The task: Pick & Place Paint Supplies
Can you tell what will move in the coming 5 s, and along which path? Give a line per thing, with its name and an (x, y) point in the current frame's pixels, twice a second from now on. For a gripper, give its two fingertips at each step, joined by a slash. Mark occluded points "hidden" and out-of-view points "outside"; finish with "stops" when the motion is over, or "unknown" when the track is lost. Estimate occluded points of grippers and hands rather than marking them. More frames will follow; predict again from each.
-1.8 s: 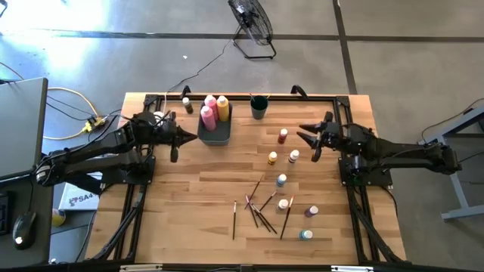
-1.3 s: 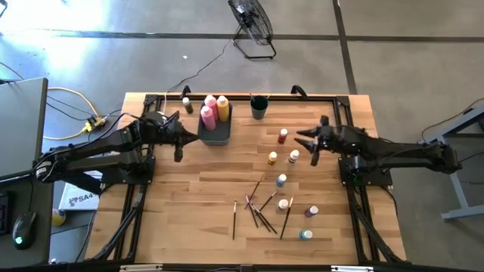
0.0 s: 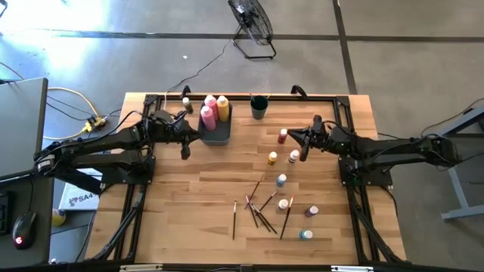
robot's right gripper: (287, 131)/(287, 130) (283, 132)/(290, 124) (278, 131)/(285, 124) stops

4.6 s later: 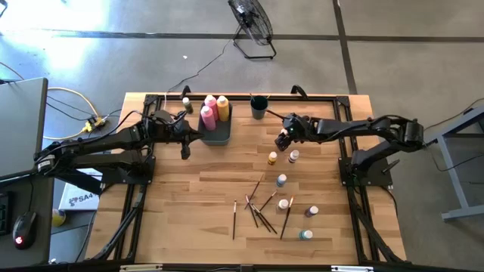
robot's right gripper: (279, 136)/(286, 130) (277, 135)/(284, 129) (278, 134)/(283, 130) (278, 133)/(283, 130) (276, 132)/(281, 129) (270, 131)/(273, 129) (271, 129)/(274, 126) (270, 125)/(272, 122) (271, 130)/(273, 126) (279, 130)/(281, 126) (280, 132)/(282, 128)

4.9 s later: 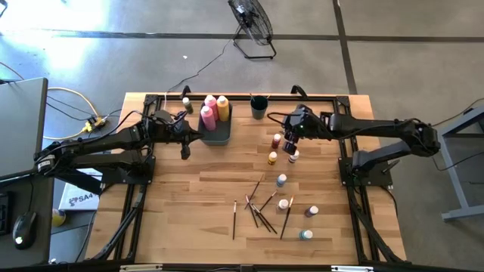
robot's right gripper: (280, 132)/(282, 127) (279, 138)/(282, 128) (276, 142)/(280, 131) (275, 142)/(278, 132) (275, 143)/(278, 132) (274, 142)/(277, 132) (275, 142)/(279, 132) stops

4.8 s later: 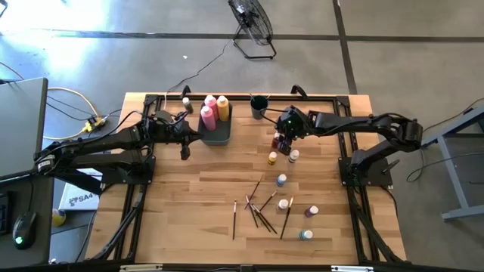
small red paint bottle: (276, 141) (275, 139) (272, 137) (268, 134) (261, 135) (252, 140) (240, 146) stops
robot's right gripper: (275, 138)/(277, 134) (274, 137)/(276, 132) (271, 134)/(273, 129) (268, 132)/(270, 127) (261, 133)/(263, 128) (250, 138)/(251, 132) (238, 143)/(239, 138) (237, 146)/(237, 141) (237, 146)/(238, 140) (236, 147)/(238, 136) (246, 137)/(248, 124)

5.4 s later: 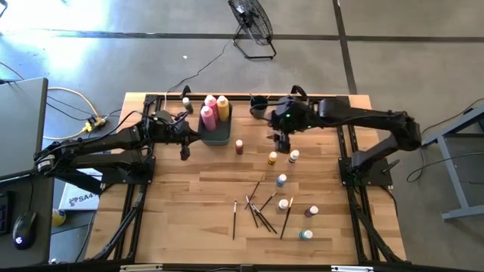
robot's right gripper: (269, 138)/(270, 126) (274, 148)/(275, 138) (272, 156)/(273, 146) (271, 159)/(272, 150) stops

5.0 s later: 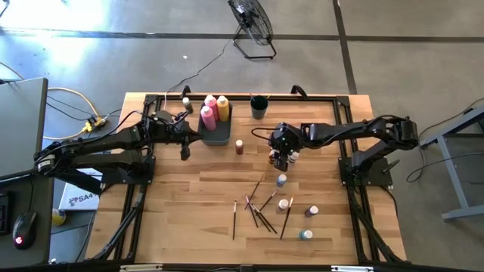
small yellow paint bottle: (273, 156) (270, 156) (268, 155) (263, 154) (255, 154) (242, 157) (234, 156) stops
robot's right gripper: (270, 157)/(271, 151) (269, 156)/(270, 151) (265, 154)/(266, 149) (261, 150)/(262, 145) (252, 152)/(253, 147) (239, 158)/(239, 153) (230, 157)/(230, 151) (230, 158)/(230, 153) (232, 157)/(232, 152) (232, 158)/(232, 152) (233, 156)/(233, 147)

